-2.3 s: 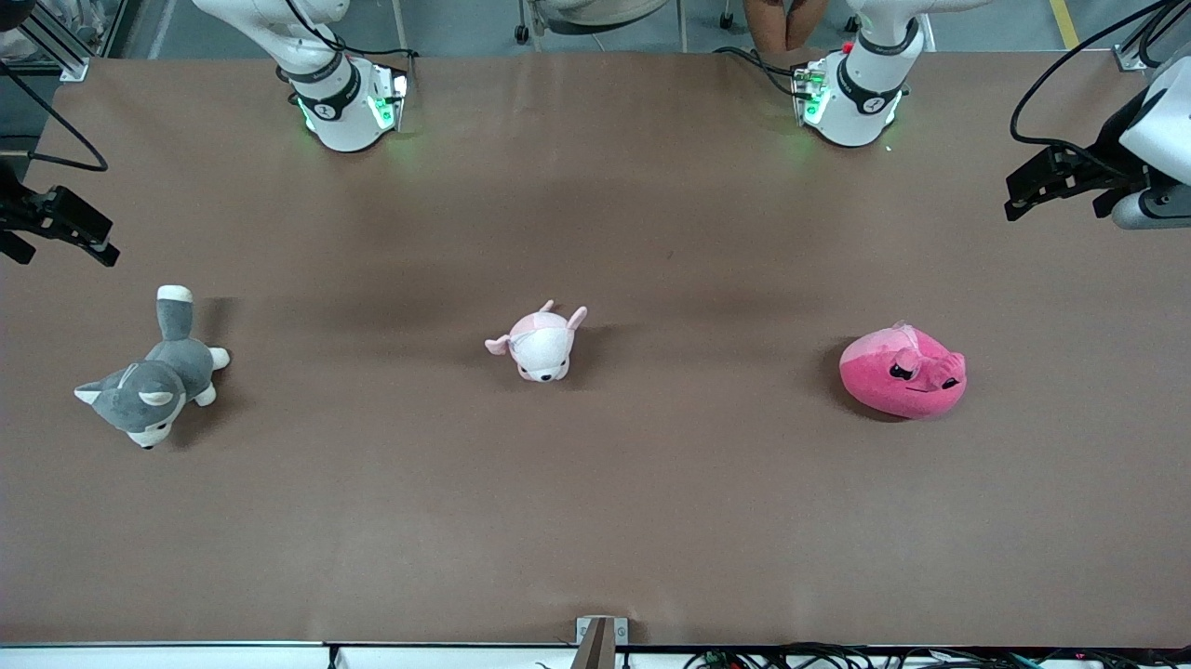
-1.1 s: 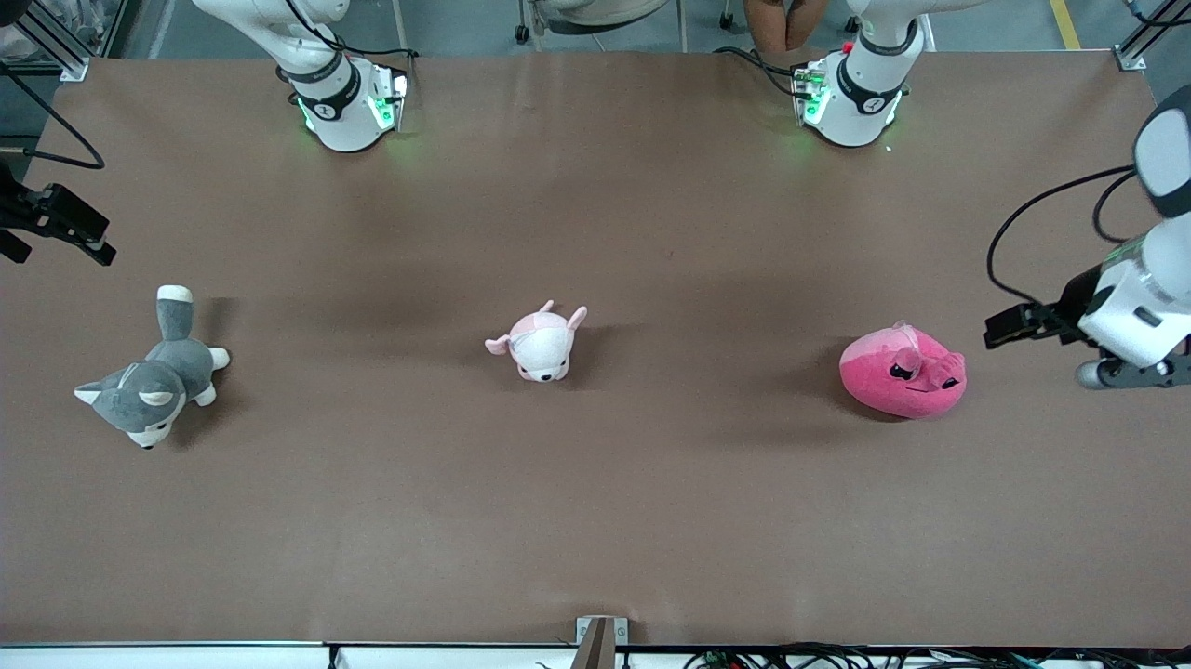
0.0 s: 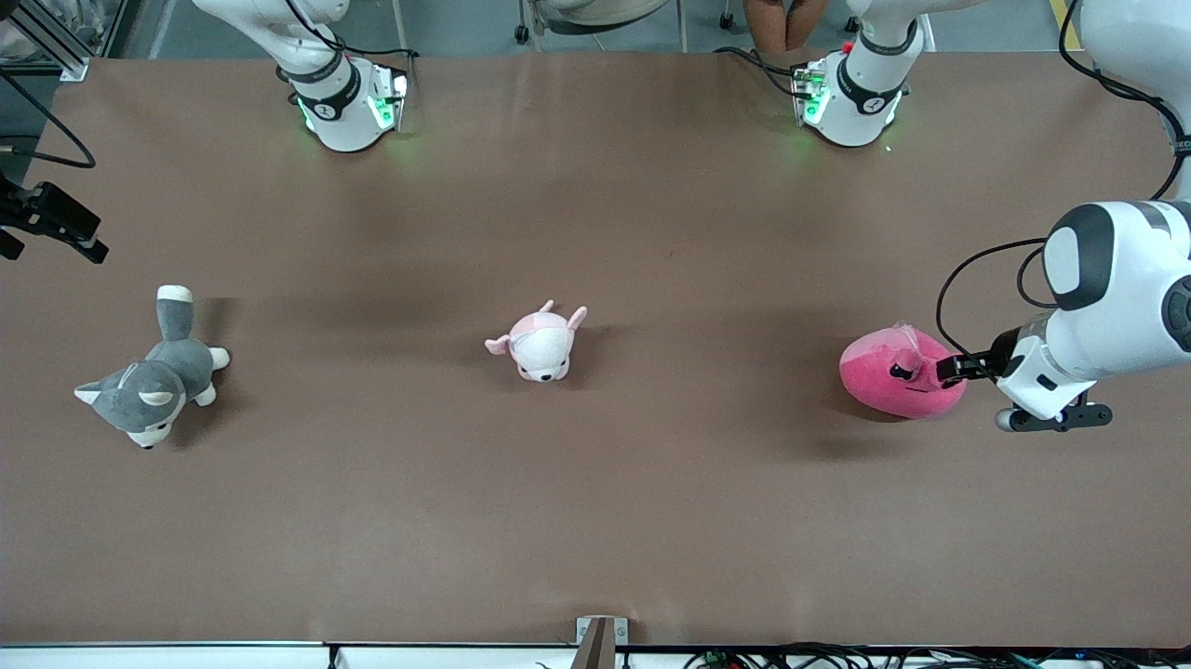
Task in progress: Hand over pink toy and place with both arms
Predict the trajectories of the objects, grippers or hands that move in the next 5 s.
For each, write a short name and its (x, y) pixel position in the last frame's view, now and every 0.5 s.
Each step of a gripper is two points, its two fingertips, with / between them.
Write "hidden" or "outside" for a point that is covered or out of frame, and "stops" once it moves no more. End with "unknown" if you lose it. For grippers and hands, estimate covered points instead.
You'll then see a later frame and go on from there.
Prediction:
bright pink round plush toy: (903, 372) (904, 373) (891, 373) (794, 341) (694, 314) (579, 289) (488, 270) (447, 263) stops
robot's left gripper: (942, 376)/(982, 373) (947, 369)/(959, 368) (933, 360)/(937, 359) (833, 327)/(838, 326) (719, 273)/(725, 272) (585, 246)/(590, 245) (464, 222)/(469, 221) (446, 221)/(450, 219) stops
robot's right gripper: (24, 252)/(102, 256) (27, 247)/(105, 252) (25, 247)/(103, 251) (36, 240)/(112, 243) (102, 237)/(167, 233) (222, 246)/(254, 234) (303, 247)/(327, 231) (353, 238)/(381, 221) (362, 245)/(389, 230) (379, 246)/(407, 231) (395, 246)/(400, 244)

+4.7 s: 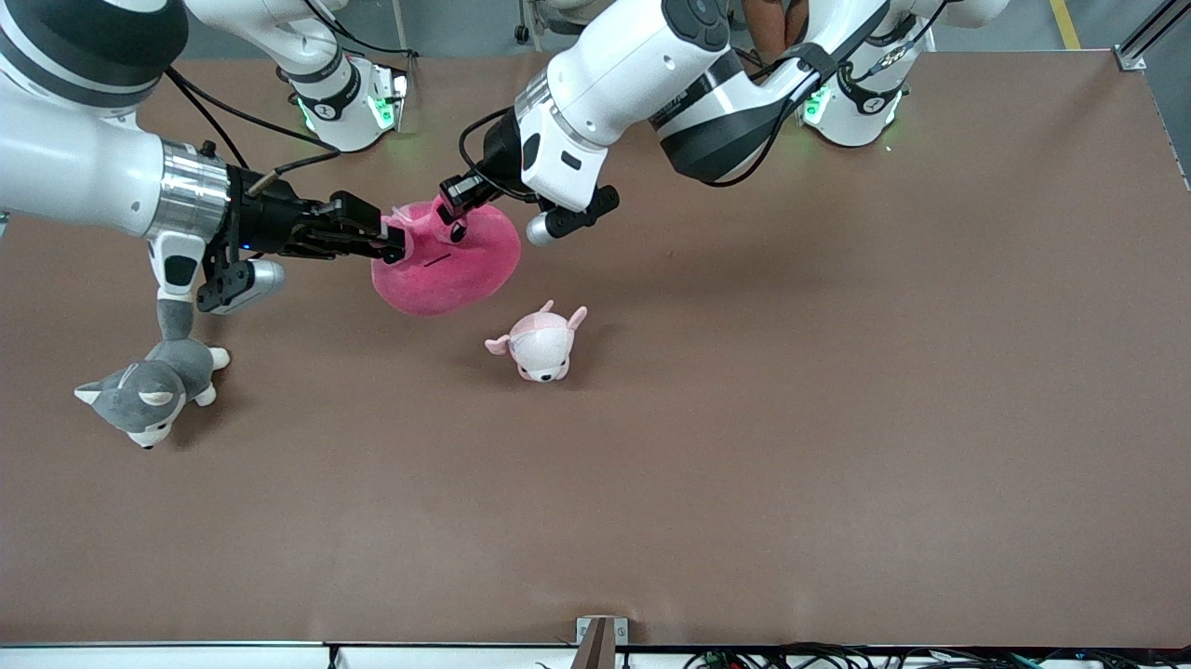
bright pink round plush toy: (445, 258) (448, 257) (435, 269) (368, 314) (341, 343) (346, 355) (347, 361) (346, 364) (344, 368) stops
robot's left gripper: (442, 218)/(447, 216) (441, 216)/(446, 214) (436, 232)/(473, 215) (556, 306)/(613, 284) (746, 374)/(812, 357) (907, 376)/(981, 362) (955, 316)/(1040, 303) (1011, 248)/(1094, 238) (978, 212)/(1058, 204) stops
robot's right gripper: (385, 249)/(406, 238) (395, 245)/(400, 243) (396, 246)/(400, 245) (335, 300)/(339, 300) (323, 334)/(326, 334) (301, 350)/(303, 350) (304, 353)/(307, 354) (304, 358)/(306, 359) (301, 364)/(302, 365) (304, 368)/(306, 369) (264, 386)/(275, 390)

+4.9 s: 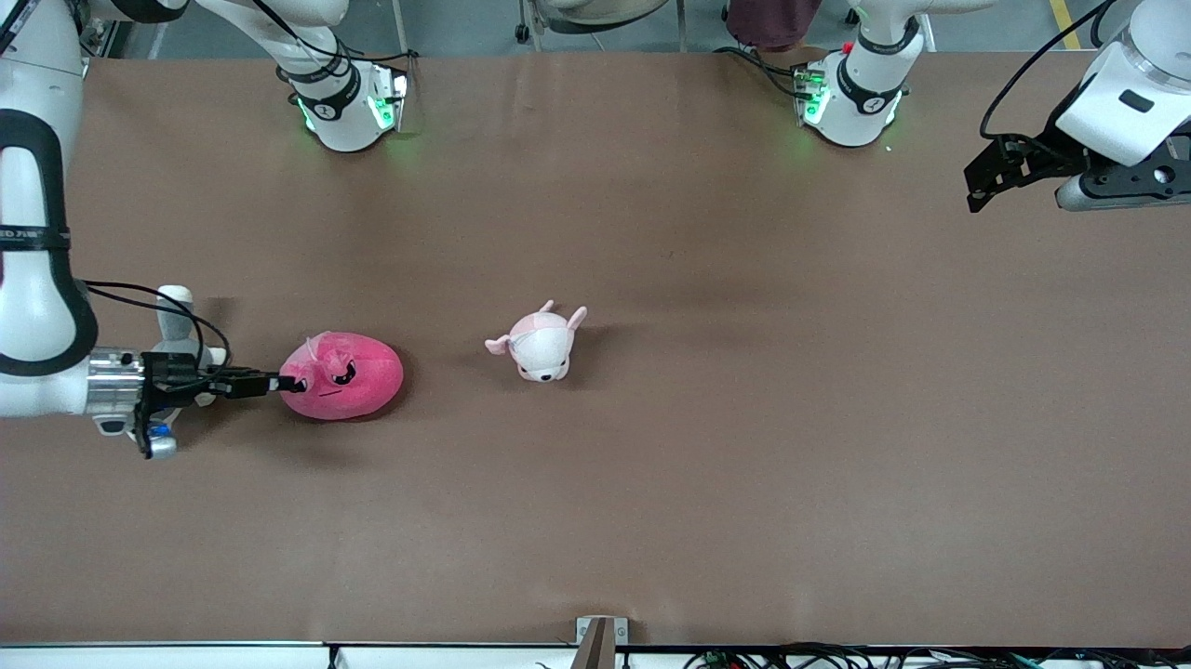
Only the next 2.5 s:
robot's right gripper: (289, 378)/(294, 381) (188, 387)/(222, 390) (90, 348)/(161, 346) (2, 272)/(91, 273) (17, 255)/(100, 256) (19, 255)/(102, 256)

